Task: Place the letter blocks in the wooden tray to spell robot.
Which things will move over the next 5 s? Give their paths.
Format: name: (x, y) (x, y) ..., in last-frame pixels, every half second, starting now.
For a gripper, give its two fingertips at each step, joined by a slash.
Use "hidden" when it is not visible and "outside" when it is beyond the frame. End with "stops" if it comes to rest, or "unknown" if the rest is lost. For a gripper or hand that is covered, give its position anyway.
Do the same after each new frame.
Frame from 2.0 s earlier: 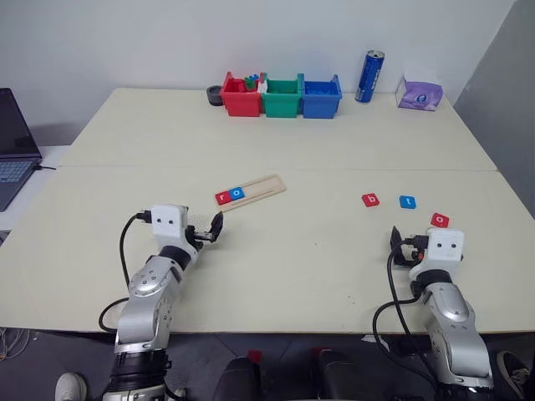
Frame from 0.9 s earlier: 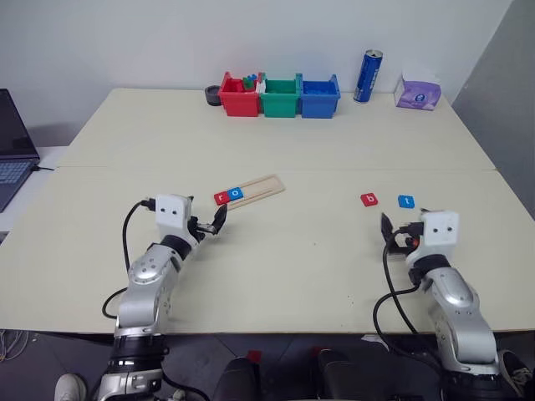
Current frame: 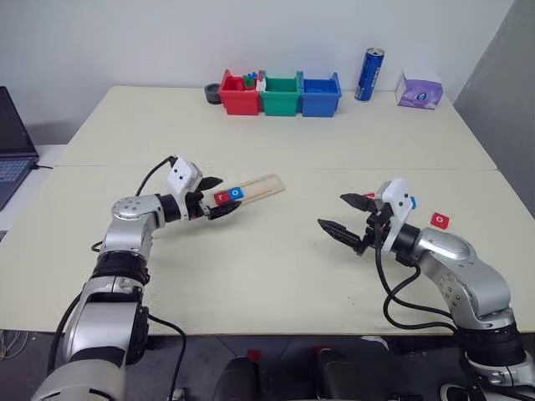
wooden tray: (250, 192) (250, 192) (250, 192) (249, 192) (248, 192) (253, 197) (262, 207) (280, 239) (280, 250) stops
red letter r block: (222, 198) (222, 198) (222, 198) (221, 197) (220, 197) (224, 202) (232, 211) (249, 234) (249, 243) stops
blue letter o block: (236, 193) (236, 193) (236, 193) (234, 193) (233, 193) (239, 198) (247, 208) (265, 235) (265, 244) stops
left gripper: (223, 180)/(242, 201) (224, 182)/(242, 203) (226, 185)/(243, 206) (223, 185)/(241, 206) (222, 187)/(240, 206) (228, 193)/(242, 213) (237, 200)/(247, 224) (257, 224)/(258, 251) (259, 232)/(257, 262) (254, 233)/(253, 264) (255, 234)/(254, 266)
right gripper: (318, 220)/(340, 196) (319, 224)/(343, 201) (319, 227)/(345, 206) (319, 226)/(345, 206) (319, 225)/(345, 204) (319, 223)/(345, 202) (318, 224)/(344, 202) (320, 259)/(340, 228) (322, 276)/(338, 239) (322, 270)/(338, 235) (320, 271)/(337, 235)

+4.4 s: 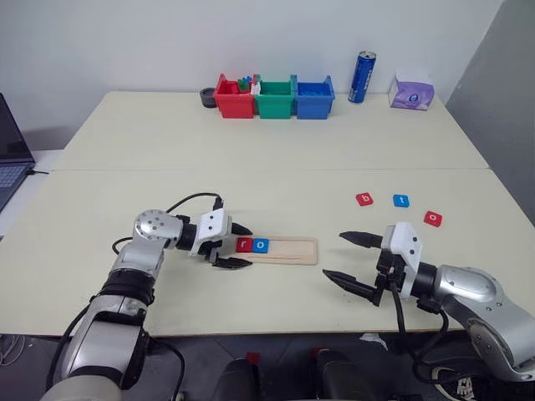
wooden tray: (275, 250) (277, 250) (279, 250) (281, 250) (279, 266) (277, 271) (277, 266) stops
red letter r block: (244, 245) (246, 245) (248, 246) (249, 246) (247, 260) stops
blue letter o block: (260, 246) (262, 246) (264, 246) (265, 246) (265, 261) (263, 266) (263, 263) stops
left gripper: (253, 233)/(253, 263) (255, 234)/(254, 265) (257, 234)/(254, 267) (258, 235)/(254, 269) (255, 248)/(250, 281) (251, 253)/(247, 285) (251, 250)/(249, 282) (252, 248)/(249, 282) (257, 241)/(256, 276) (273, 222)/(279, 256) (289, 203)/(302, 235)
right gripper: (322, 270)/(339, 235) (321, 270)/(338, 235) (319, 271)/(337, 236) (318, 272)/(336, 236) (320, 274)/(337, 239) (322, 277)/(337, 240) (322, 277)/(337, 241) (322, 277)/(337, 241) (328, 267)/(346, 235) (341, 239)/(367, 220) (353, 212)/(388, 205)

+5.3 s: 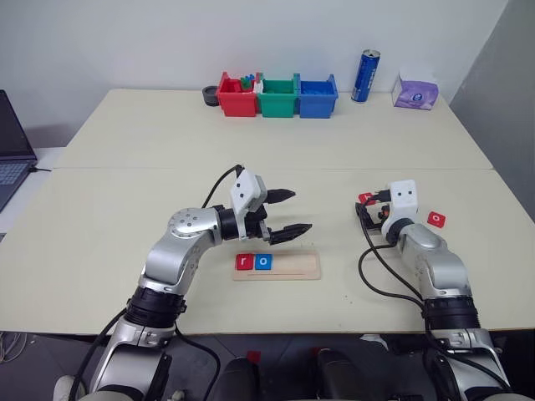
red letter b block: (369, 200) (369, 199) (367, 219) (363, 252) (356, 267) (361, 265) stops
left gripper: (296, 194)/(313, 225) (294, 194)/(311, 225) (292, 200)/(307, 233) (289, 210)/(302, 245) (286, 217)/(298, 253) (286, 218)/(298, 254) (286, 217)/(298, 254) (288, 216)/(300, 253) (293, 221)/(302, 259) (297, 228)/(302, 270) (300, 228)/(304, 270)
right gripper: (356, 205)/(391, 202) (360, 203)/(382, 200) (359, 221)/(376, 219) (355, 254)/(372, 252) (347, 269)/(365, 266) (353, 267)/(371, 265) (349, 241)/(379, 238) (341, 231)/(373, 215) (338, 263)/(351, 228) (349, 280)/(355, 245) (357, 283)/(361, 248)

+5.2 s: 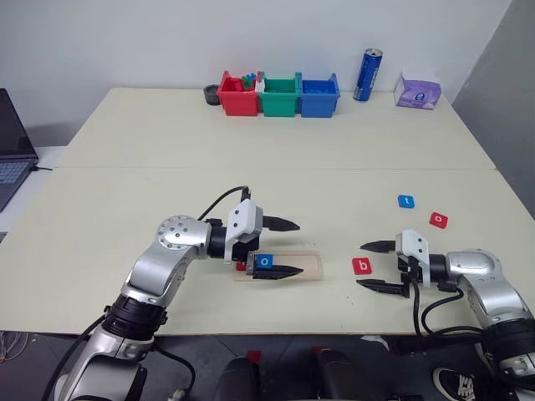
red letter b block: (362, 266) (336, 259) (306, 253) (289, 264) (283, 259) (280, 261) (280, 261) (279, 261) (278, 261) stops
left gripper: (301, 228)/(304, 270) (283, 229)/(284, 271) (266, 230)/(265, 270) (262, 237)/(261, 278) (263, 240)/(262, 281) (263, 239)/(262, 280) (264, 236)/(263, 277) (265, 236)/(264, 277) (266, 236)/(265, 277) (271, 233)/(271, 274) (295, 220)/(299, 261)
right gripper: (356, 282)/(359, 247) (332, 272)/(334, 246) (303, 263)/(304, 244) (287, 273)/(288, 255) (281, 268)/(282, 251) (279, 272)/(278, 251) (280, 277)/(280, 245) (287, 266)/(287, 253) (287, 262)/(288, 258) (292, 257)/(294, 254) (342, 227)/(346, 224)

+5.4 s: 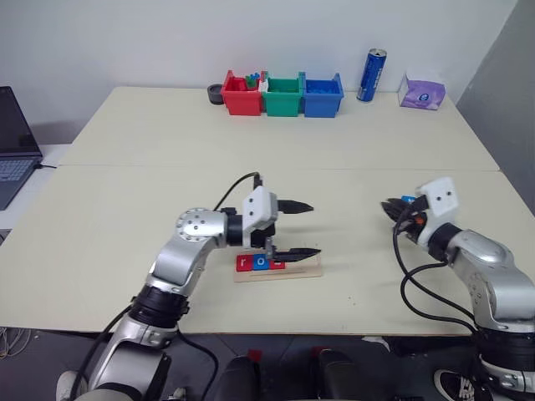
red letter o block: hidden (438, 220) (438, 220) (437, 219) (432, 215) (390, 230) (348, 245) stops
left gripper: (314, 209)/(322, 251) (342, 210)/(351, 251) (351, 209)/(360, 248) (350, 208)/(359, 247) (349, 206)/(358, 246) (324, 221)/(330, 263) (299, 236)/(303, 280) (298, 235)/(301, 277) (298, 232)/(301, 274) (300, 229)/(303, 271) (301, 229)/(303, 272)
right gripper: (381, 203)/(388, 200) (412, 215)/(441, 214) (421, 216)/(453, 222) (420, 216)/(450, 224) (422, 216)/(441, 219) (382, 233)/(400, 232) (342, 250)/(358, 245) (343, 229)/(354, 223) (340, 232)/(349, 215) (333, 255)/(342, 225) (337, 267)/(343, 236)

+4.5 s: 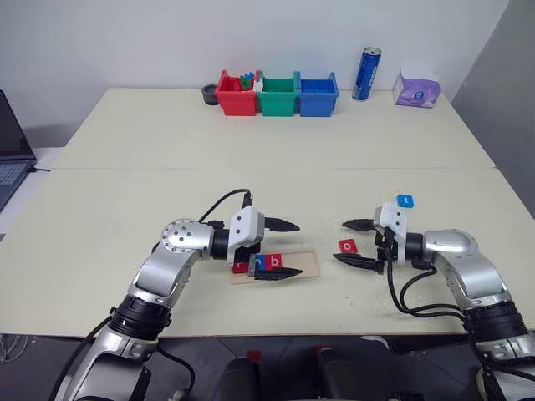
red letter o block: (347, 246) (349, 247) (344, 248) (321, 249) (301, 251) (296, 256) (294, 259) stops
left gripper: (300, 229)/(303, 271) (301, 229)/(303, 272) (301, 229)/(302, 273) (285, 233)/(286, 276) (275, 235)/(276, 277) (271, 236)/(273, 278) (268, 235)/(271, 277) stops
right gripper: (333, 255)/(342, 225) (337, 267)/(343, 236) (333, 260)/(337, 239) (311, 258)/(313, 240) (291, 260)/(292, 242) (287, 265)/(287, 248) (285, 269)/(286, 249) (290, 266)/(290, 250) (298, 261)/(298, 253) stops

